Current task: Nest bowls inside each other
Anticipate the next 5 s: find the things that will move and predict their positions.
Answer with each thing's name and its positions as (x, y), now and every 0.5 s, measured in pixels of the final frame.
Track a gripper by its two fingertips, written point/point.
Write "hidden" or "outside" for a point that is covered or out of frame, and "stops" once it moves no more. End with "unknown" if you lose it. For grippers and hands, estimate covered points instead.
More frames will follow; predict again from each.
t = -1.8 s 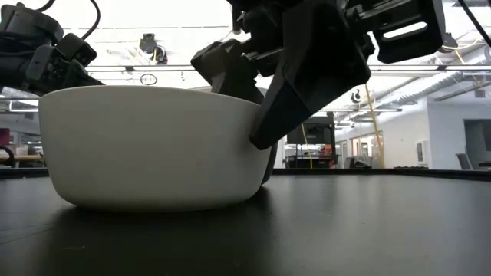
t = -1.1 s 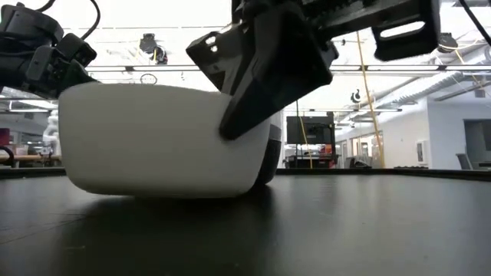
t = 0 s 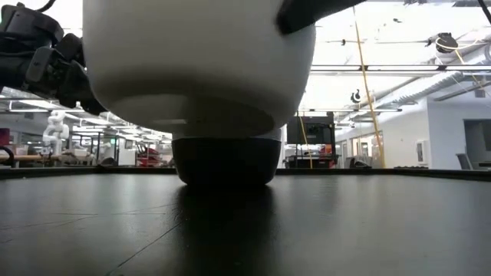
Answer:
beige bowl: (198, 58) (235, 47) (271, 36) (306, 31) (330, 45) (349, 58) (347, 66) (344, 74) (340, 67) (331, 45) (310, 51)
right gripper: (282, 28)/(275, 26) (300, 19)/(294, 18) (318, 10)/(313, 10) (336, 6)/(332, 6) (356, 23)/(352, 22) (372, 39)/(368, 36) (369, 49)/(366, 45) (366, 59)/(364, 54) (363, 53)/(363, 48) (357, 29)/(358, 26) (334, 35)/(335, 31)

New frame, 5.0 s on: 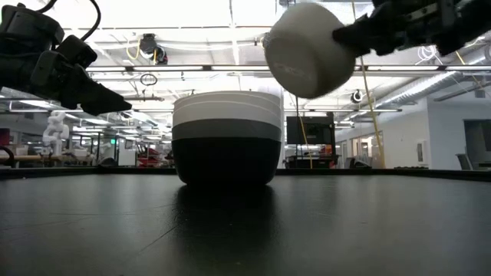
beige bowl: (310, 51) (271, 41) (254, 42) (237, 43) (236, 51) (225, 84) (222, 97) (221, 105) (219, 107) (226, 109) (234, 109)
black bowl: (226, 162) (226, 162) (226, 162) (226, 162) (226, 162) (226, 162) (223, 162) (220, 162) (216, 162) (224, 162) (232, 162)
dark gray bowl: (226, 146) (226, 146) (226, 146) (226, 146) (226, 146) (226, 146) (223, 146) (220, 146) (216, 146) (224, 147) (232, 148)
right gripper: (334, 35)/(335, 31) (292, 22)/(295, 19) (275, 23)/(277, 20) (258, 24)/(259, 20) (255, 32)/(255, 28) (243, 63)/(241, 59) (237, 77)/(235, 73) (234, 86)/(233, 81) (230, 90)/(230, 86) (236, 92)/(235, 87) (239, 92)/(239, 88)

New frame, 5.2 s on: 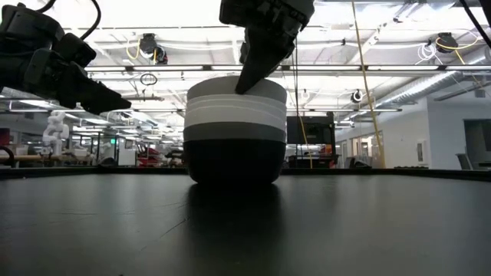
left gripper: (130, 105)/(129, 103) (130, 105)/(129, 103) (131, 101)/(121, 91) (140, 74)/(129, 60) (160, 71)/(151, 56) (200, 74)/(193, 60) (210, 86)/(203, 73) (208, 91)/(201, 78) (209, 96)/(202, 83) (208, 100)/(202, 87) (206, 103)/(200, 90)
right gripper: (239, 93)/(239, 88) (245, 101)/(245, 96) (251, 100)/(250, 94) (259, 96)/(257, 91) (257, 96)/(255, 91) (255, 95)/(254, 90) (255, 95)/(254, 90) (255, 94)/(254, 89) (252, 94)/(251, 89) (249, 90)/(248, 85) (248, 84)/(247, 78)

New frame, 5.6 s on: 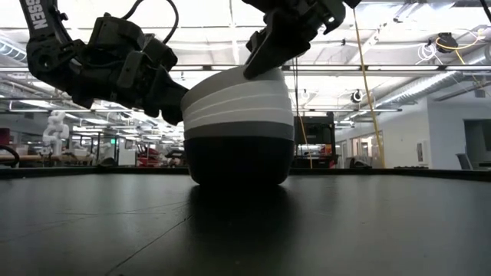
beige bowl: (236, 104) (235, 105) (234, 106) (234, 106) (234, 108) (234, 111) (235, 113) stops
white bowl: (237, 117) (235, 118) (235, 119) (235, 119) (235, 121) (235, 124) stops
left gripper: (204, 107)/(198, 95) (204, 107)/(198, 95) (204, 107)/(198, 94) (205, 107)/(198, 94) (207, 104)/(200, 91) (210, 99)/(203, 86) (213, 95)/(206, 81) (212, 95)/(206, 81) (212, 95)/(206, 82) (213, 74)/(206, 61) (187, 56)/(177, 42)
right gripper: (246, 77)/(245, 71) (241, 60)/(243, 56) (254, 59)/(256, 56) (266, 66)/(267, 63) (272, 71)/(273, 69) (274, 76)/(276, 74) (277, 81)/(279, 79) (277, 82)/(279, 80) (272, 77)/(279, 78) (271, 66)/(280, 67) (288, 38)/(297, 40)

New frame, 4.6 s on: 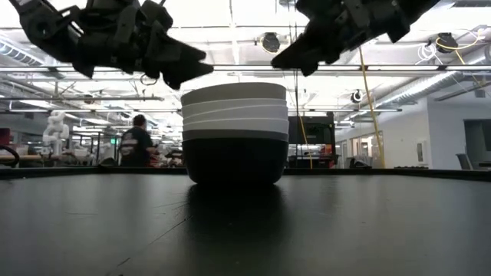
left gripper: (213, 69)/(206, 55) (180, 52)/(170, 38) (154, 44)/(140, 28) (135, 61)/(120, 46) (130, 69)/(114, 55) (125, 77)/(108, 63) (122, 80)/(103, 65) (120, 78)/(100, 63) (117, 86)/(96, 69) (115, 96)/(95, 79) (118, 90)/(97, 76)
right gripper: (272, 64)/(280, 64) (292, 32)/(301, 34) (329, 25)/(337, 28) (355, 51)/(361, 52) (364, 65)/(370, 66) (374, 79)/(379, 80) (377, 84)/(383, 85) stops

